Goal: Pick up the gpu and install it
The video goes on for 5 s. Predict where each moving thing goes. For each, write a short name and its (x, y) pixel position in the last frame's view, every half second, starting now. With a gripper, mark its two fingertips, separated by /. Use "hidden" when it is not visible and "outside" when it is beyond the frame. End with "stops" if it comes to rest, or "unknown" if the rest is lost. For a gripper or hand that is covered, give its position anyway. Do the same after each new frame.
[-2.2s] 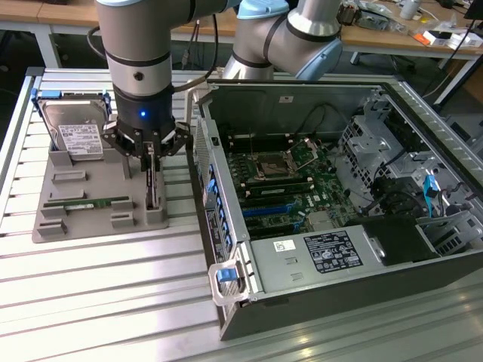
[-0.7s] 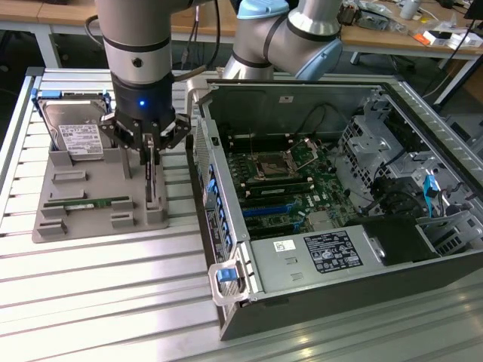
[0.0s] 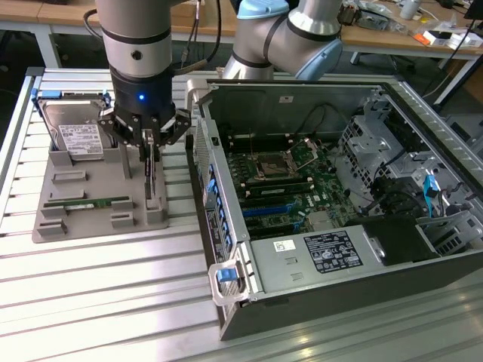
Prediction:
black graphics card: (149, 170) (149, 168) (149, 166) (149, 164) (149, 161) (148, 159) (148, 156) (148, 153) (148, 150) (148, 147) (148, 145)
gripper: (157, 159)/(146, 160) (157, 158)/(146, 158) (157, 156)/(146, 156) (156, 154)/(146, 154) (156, 151)/(146, 151) (156, 149)/(145, 149) (156, 146)/(145, 147) (156, 144)/(145, 144) (156, 141)/(145, 141) (156, 138)/(144, 138) (156, 135)/(144, 135)

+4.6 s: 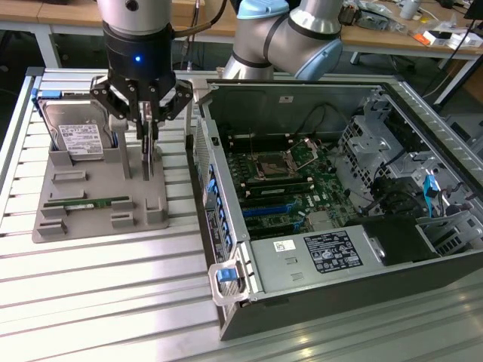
black graphics card: (148, 146) (147, 144) (147, 142) (147, 140) (147, 137) (146, 135) (146, 132) (146, 129) (146, 126) (146, 124) (145, 121)
gripper: (156, 137)/(144, 137) (155, 135)/(144, 135) (155, 132)/(144, 132) (155, 130)/(144, 130) (155, 128)/(143, 128) (155, 124)/(143, 124) (155, 121)/(143, 121) (155, 118)/(142, 118) (154, 115)/(142, 115) (154, 113)/(142, 113) (154, 110)/(142, 110)

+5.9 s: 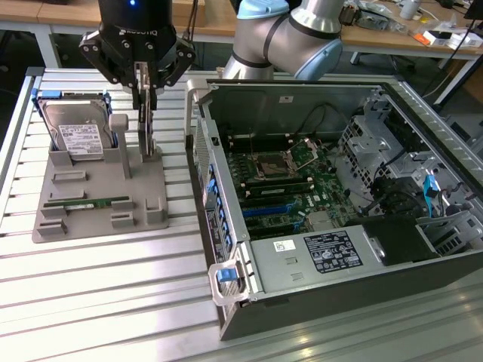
black graphics card: (145, 118) (145, 116) (145, 115) (144, 114) (144, 113) (144, 111) (144, 109) (143, 105) (143, 97) stops
gripper: (154, 107)/(142, 107) (154, 106)/(141, 105) (154, 104)/(141, 104) (154, 102)/(141, 102) (154, 101)/(141, 101) (154, 100)/(141, 99) (153, 97)/(141, 97) (153, 94)/(140, 93) (153, 86)/(139, 85) stops

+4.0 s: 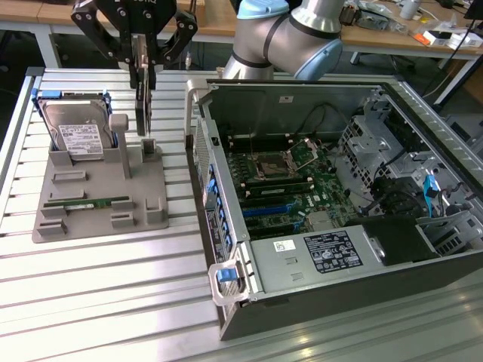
black graphics card: (143, 97) (143, 96) (142, 95) (142, 93) (142, 90) (141, 86) (141, 82) (141, 78) (140, 73) (140, 68) (140, 65)
gripper: (153, 86)/(139, 85) (153, 84)/(139, 84) (153, 83)/(139, 83) (153, 82)/(139, 81) (152, 77)/(139, 77) (152, 74)/(138, 74) (152, 70)/(138, 69) (152, 64)/(138, 64) (151, 60)/(137, 59) (151, 54)/(137, 53) (151, 51)/(136, 50)

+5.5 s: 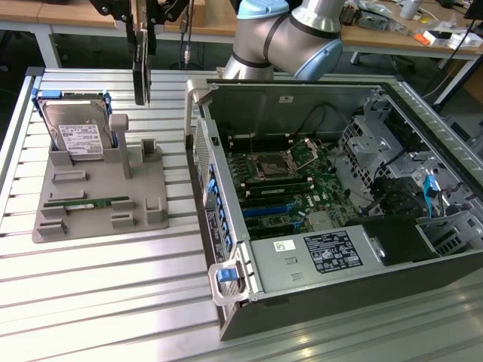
black graphics card: (142, 64) (147, 64) (153, 64) (158, 64) (163, 64) (167, 64) (172, 64) (177, 64) (183, 64) (189, 64) (194, 64)
gripper: (153, 51)/(138, 50) (159, 51)/(144, 51) (164, 51)/(150, 51) (169, 52)/(155, 51) (173, 52)/(159, 51) (178, 52)/(164, 51) (182, 52)/(168, 51) (186, 52)/(172, 51) (193, 52)/(179, 52) (197, 53)/(184, 52) (203, 53)/(190, 52)

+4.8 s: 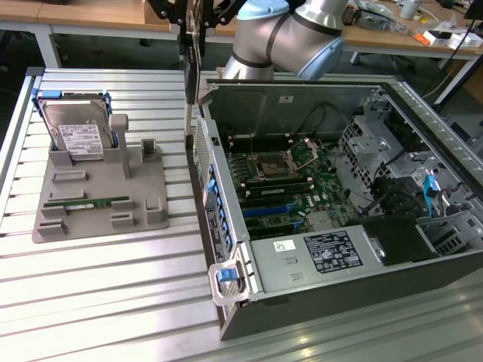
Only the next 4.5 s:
black graphics card: (192, 64) (197, 64) (204, 64) (210, 64) (215, 64) (219, 64) (223, 64) (227, 64) (231, 64) (235, 64)
gripper: (202, 53)/(188, 52) (206, 53)/(193, 52) (214, 53)/(200, 53) (218, 53)/(205, 53) (223, 54)/(210, 53) (228, 54)/(216, 53) (232, 54)/(219, 53) (235, 54)/(223, 53) (241, 54)/(228, 54) (245, 55)/(233, 54)

